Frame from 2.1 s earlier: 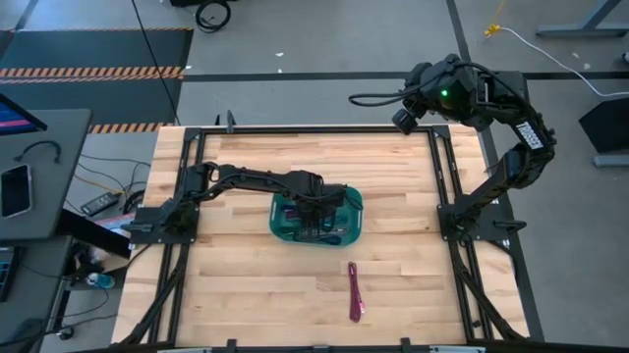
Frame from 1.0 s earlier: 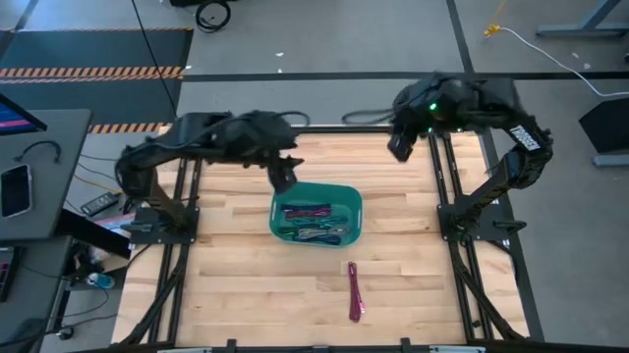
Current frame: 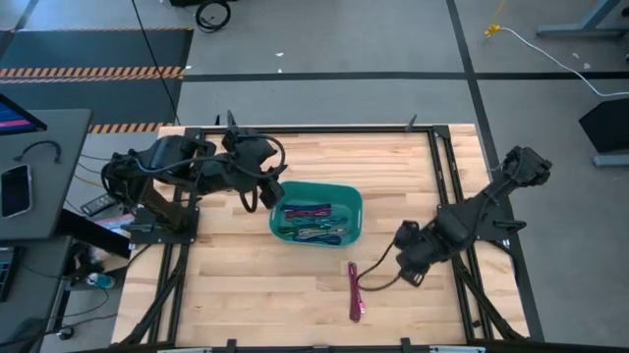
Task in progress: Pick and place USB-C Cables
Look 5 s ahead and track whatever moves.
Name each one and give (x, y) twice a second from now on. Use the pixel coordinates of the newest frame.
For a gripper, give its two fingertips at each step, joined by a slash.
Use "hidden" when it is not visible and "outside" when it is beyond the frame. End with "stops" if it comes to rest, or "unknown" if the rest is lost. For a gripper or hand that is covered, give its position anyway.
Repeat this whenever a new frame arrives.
robot's right gripper: (415, 265)/(420, 258) (378, 273)/(384, 269) (350, 296)/(356, 294) (349, 307)/(357, 303) (352, 303)/(364, 297) (350, 292)/(363, 286) (347, 282)/(360, 276) (349, 278)/(362, 273) (347, 278)/(360, 274) (346, 282)/(358, 276) (346, 285)/(358, 280)

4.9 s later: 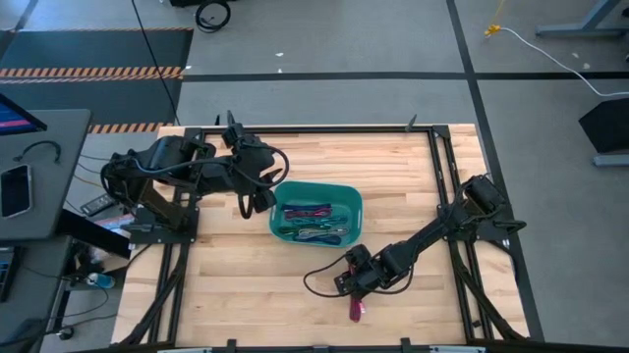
magenta coiled USB-C cable: (356, 292) (359, 297) (358, 290) (356, 248) (339, 216) (321, 215) (316, 229) stops
robot's right gripper: (345, 285)/(358, 280) (355, 287)/(356, 286) (347, 287)/(348, 287) (347, 241)/(348, 240) (328, 203)/(328, 202) (303, 213)/(303, 212) (306, 236)/(306, 235) (305, 233)/(304, 226) (298, 215)/(298, 204) (316, 187)/(317, 175) (320, 193)/(321, 182)

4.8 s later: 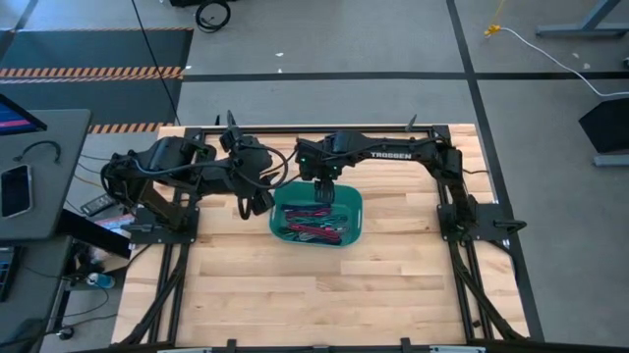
magenta coiled USB-C cable: (314, 231) (314, 231) (314, 233) (324, 246) (318, 241) (318, 239) (318, 239) (320, 239) (325, 240) stops
teal plastic basket of cables: (316, 214) (316, 214) (316, 217) (324, 229) (319, 223) (319, 223) (319, 223) (321, 223) (326, 223) stops
robot's right gripper: (319, 187)/(321, 176) (327, 197)/(328, 187) (332, 198)/(332, 198) (336, 208)/(336, 208) (335, 204)/(335, 204) (335, 203)/(335, 196) (336, 206)/(335, 198) (338, 205)/(336, 197) (339, 209)/(336, 201) (334, 199)/(331, 191) (324, 179)/(324, 170)

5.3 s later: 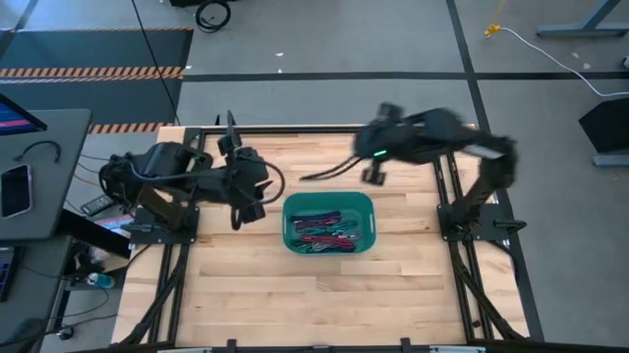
robot's left gripper: (266, 164)/(271, 180) (236, 185)/(236, 187) (210, 181)/(210, 181) (232, 220)/(232, 220) (240, 240)/(240, 240) (248, 205)/(248, 205) (253, 193)/(253, 193) stops
robot's right gripper: (360, 146)/(360, 145) (444, 116)/(444, 116) (448, 130)/(448, 130) (426, 171)/(426, 171) (432, 210)/(431, 209) (513, 244)/(510, 243) (503, 231)/(501, 229) (461, 227)/(459, 225) (428, 217)/(427, 215) (416, 215)/(415, 212) (401, 217)/(401, 214)

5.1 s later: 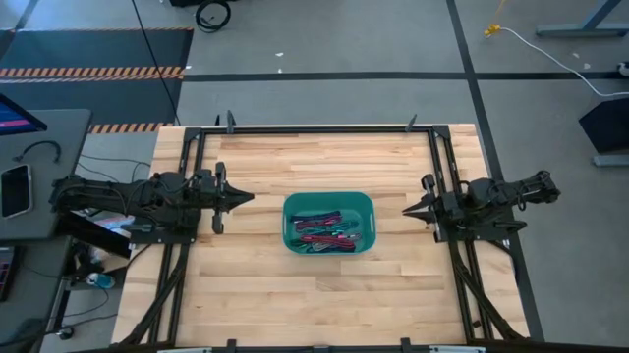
robot's left gripper: (255, 196)/(255, 196) (256, 192)/(256, 193) (271, 197)/(271, 198) (249, 199)/(249, 199) (242, 202)/(242, 202) stops
robot's right gripper: (402, 214)/(402, 212) (401, 212)/(401, 210) (399, 213)/(399, 211) (399, 214)/(399, 211) (399, 211)/(399, 209) (397, 212)/(397, 210) (394, 212)/(394, 210) (393, 209)/(393, 207) stops

